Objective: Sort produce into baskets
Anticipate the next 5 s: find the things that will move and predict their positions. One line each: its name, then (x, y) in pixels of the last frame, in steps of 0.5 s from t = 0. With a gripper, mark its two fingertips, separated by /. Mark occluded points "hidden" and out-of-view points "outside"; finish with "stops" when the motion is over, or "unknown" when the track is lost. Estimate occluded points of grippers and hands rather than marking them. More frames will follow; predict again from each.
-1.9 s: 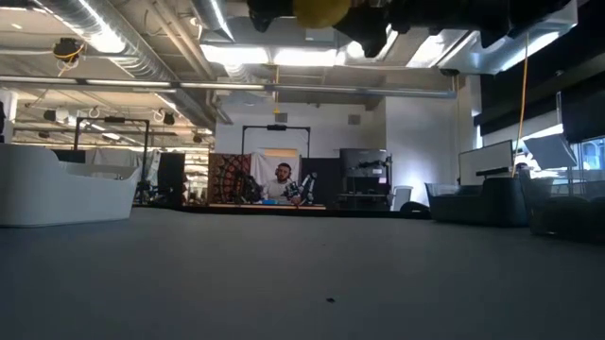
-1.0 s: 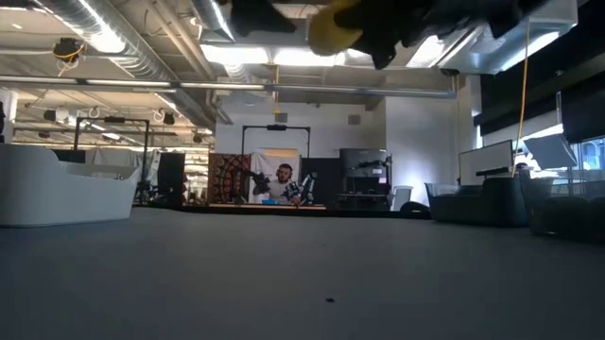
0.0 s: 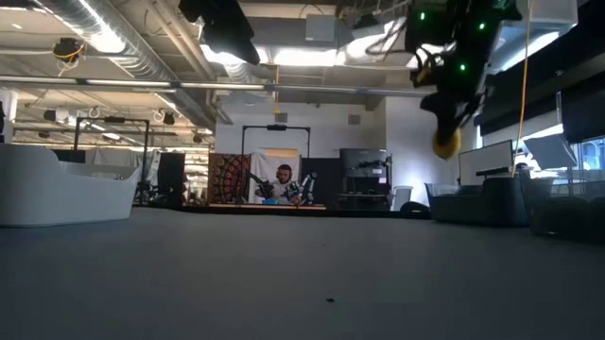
yellow lemon: (446, 143) (475, 166) (492, 180) hidden hidden hidden hidden hidden hidden hidden hidden
robot's left gripper: (258, 62)/(251, 38) (258, 62)/(251, 38) (258, 62)/(250, 39) (258, 62)/(250, 39) (258, 61)/(251, 38) (211, 57)/(192, 20) (24, 53)/outside outside outside outside outside
robot's right gripper: (440, 143)/(448, 138) (475, 172)/(485, 167) (482, 187)/(494, 182) (471, 185)/(491, 177) (410, 128)/(426, 131) (402, 104)/(411, 108) (400, 98)/(407, 102) (392, 90)/(402, 98) (383, 79)/(393, 89) (383, 80)/(393, 88) (379, 75)/(389, 84)

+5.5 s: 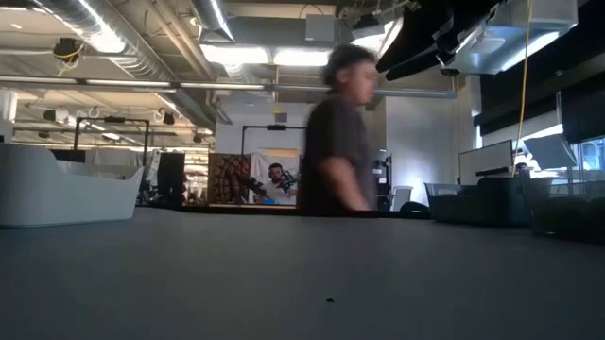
white garlic bulb: hidden hidden hidden (47, 83) (59, 135) hidden hidden hidden hidden hidden hidden
robot's left gripper: outside outside outside outside (34, 114)/(32, 114) (16, 150)/(14, 150) (29, 154)/(17, 157) (58, 141)/(48, 143) (135, 113)/(142, 118) (169, 115)/(181, 123) (156, 148)/(166, 160)

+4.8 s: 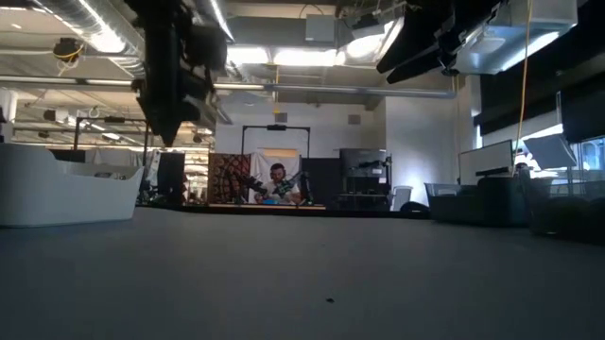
dark green vegetable: hidden hidden hidden hidden hidden (158, 198) (169, 174) (183, 98) (225, 18) hidden hidden
robot's left gripper: (159, 134)/(169, 145) (148, 167)/(157, 180) (136, 178)/(147, 192) (128, 167)/(134, 183) (119, 192)/(122, 208) (116, 197)/(116, 208) (140, 166)/(142, 176) (187, 113)/(195, 113) (244, 30)/(246, 13) outside outside
robot's right gripper: (377, 72)/(388, 83) (377, 72)/(388, 83) (376, 71)/(387, 82) (376, 70)/(387, 82) (371, 89)/(383, 98) (368, 92)/(380, 100) (360, 76)/(371, 88) (360, 75)/(370, 86) (330, 33)/(338, 52) outside outside

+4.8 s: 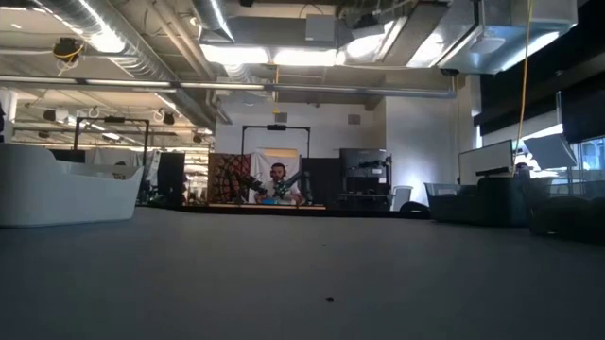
dark green vegetable: hidden hidden hidden (430, 2) (528, 111) (573, 185) hidden hidden hidden hidden hidden
robot's left gripper: outside outside outside outside outside outside outside (254, 4)/outside (249, 8)/(248, 3) (251, 16)/outside (249, 19)/outside
robot's right gripper: outside outside outside outside (522, 107)/(523, 115) outside outside (489, 87)/(488, 106) outside outside outside

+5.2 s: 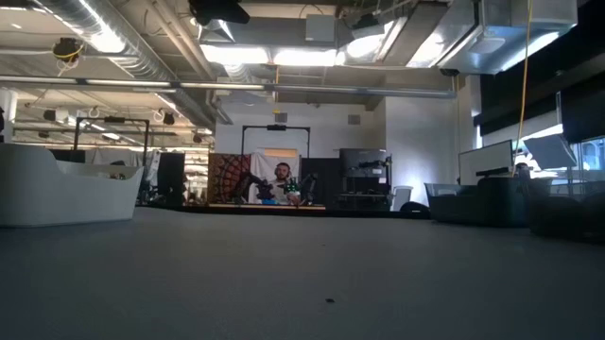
robot's left gripper: (248, 20)/(242, 0) (249, 20)/(242, 0) (247, 29)/(239, 11) (247, 29)/(239, 12) (247, 29)/(239, 12) (247, 29)/(239, 12) (247, 29)/(239, 12) (246, 30)/(238, 13) (246, 30)/(237, 14) stops

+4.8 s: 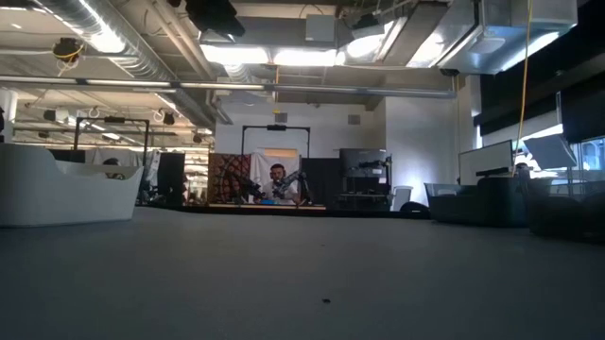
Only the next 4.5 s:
dark brown produce item: hidden hidden (485, 98) (366, 57) (291, 12) hidden hidden hidden hidden hidden
robot's left gripper: (243, 33)/(234, 17) (244, 33)/(234, 17) (222, 28)/(208, 10) outside outside outside outside outside outside outside
robot's right gripper: outside outside outside (334, 70)/(338, 76) (272, 9)/(277, 18) outside outside outside outside outside

